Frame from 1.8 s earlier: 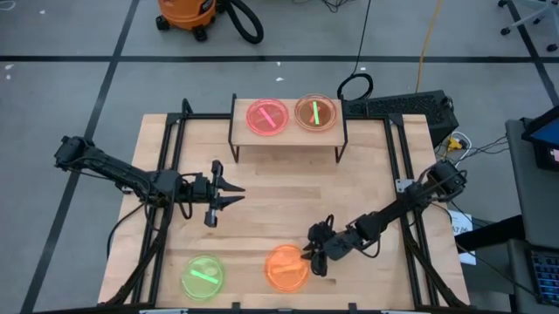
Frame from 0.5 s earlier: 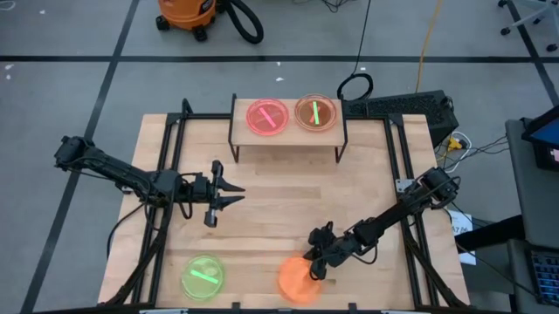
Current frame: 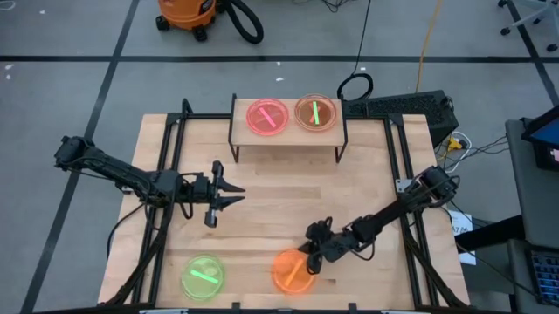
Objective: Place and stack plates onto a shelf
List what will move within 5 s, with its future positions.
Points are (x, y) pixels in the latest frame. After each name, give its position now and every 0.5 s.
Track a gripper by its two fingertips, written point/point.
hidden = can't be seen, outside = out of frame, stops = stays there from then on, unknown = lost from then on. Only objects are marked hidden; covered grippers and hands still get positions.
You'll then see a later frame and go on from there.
orange translucent plate: (293, 271) (288, 264) (283, 250) (279, 239) (275, 228) (269, 217) (268, 196) (274, 159) (277, 119) (272, 106) (268, 106)
robot's left gripper: (245, 191)/(245, 198) (246, 191)/(245, 198) (246, 191)/(245, 198) (246, 191)/(245, 198) (246, 191)/(245, 198) (245, 190)/(245, 197) (245, 190)/(244, 196) (241, 182)/(241, 189) (238, 167)/(239, 174) (240, 145)/(243, 151) (241, 139)/(243, 145)
robot's right gripper: (298, 249)/(298, 249) (293, 242)/(293, 242) (289, 228)/(289, 228) (286, 215)/(286, 215) (282, 208)/(282, 208) (279, 197)/(279, 197) (276, 183)/(276, 183) (289, 141)/(289, 141) (295, 104)/(295, 104) (291, 90)/(291, 90) (284, 91)/(284, 91)

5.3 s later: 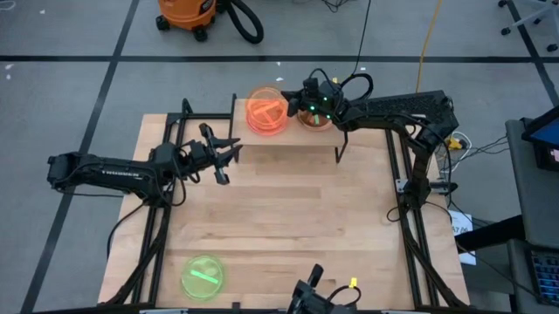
robot's left gripper: (241, 139)/(243, 145) (241, 140)/(243, 146) (247, 149)/(249, 155) (256, 183)/(256, 189) (247, 211)/(246, 217) (247, 212)/(246, 217) (243, 211)/(241, 217) (238, 212)/(237, 218) (231, 224)/(230, 229) (221, 231)/(219, 238) (207, 249)/(204, 257)
robot's right gripper: (282, 92)/(282, 92) (280, 95)/(283, 93) (295, 122)/(296, 117) (320, 155)/(321, 150) (321, 172)/(321, 167) stops

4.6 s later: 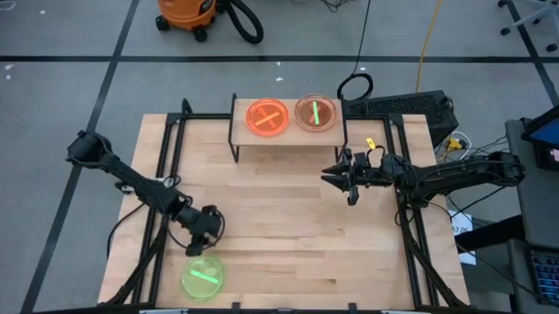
green translucent plate: (203, 277) (203, 277) (203, 277) (210, 271) (238, 235) (264, 154) (273, 103) (269, 104) (268, 110) (267, 114) (267, 117)
robot's left gripper: (218, 238)/(215, 246) (208, 248)/(205, 257) (208, 252)/(205, 261) (209, 255)/(209, 256) (234, 220)/(234, 220) (248, 138)/(248, 138) (255, 92)/(255, 92) (253, 93)/(253, 93) (250, 99)/(252, 100) (248, 97)/(252, 100) (229, 82)/(232, 87)
robot's right gripper: (321, 176)/(321, 171) (321, 176)/(321, 171) (321, 176)/(321, 171) (321, 176)/(321, 171) (321, 176)/(321, 171) (321, 176)/(321, 171) (321, 176)/(321, 170) (322, 175)/(321, 169) (322, 175)/(321, 169) (322, 174)/(322, 169) (331, 171)/(330, 165)

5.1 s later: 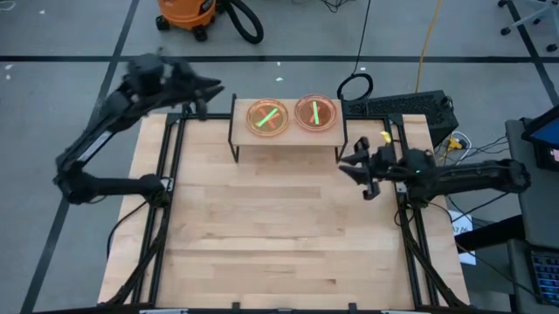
robot's left gripper: (222, 82)/(225, 88) (198, 113)/(200, 120) (189, 138)/(191, 145) (203, 148)/(204, 155) (211, 154)/(211, 161) stops
robot's right gripper: (339, 166)/(338, 159) (359, 157)/(359, 150) (385, 158)/(385, 151) (361, 169)/(361, 163) (355, 168)/(356, 162) stops

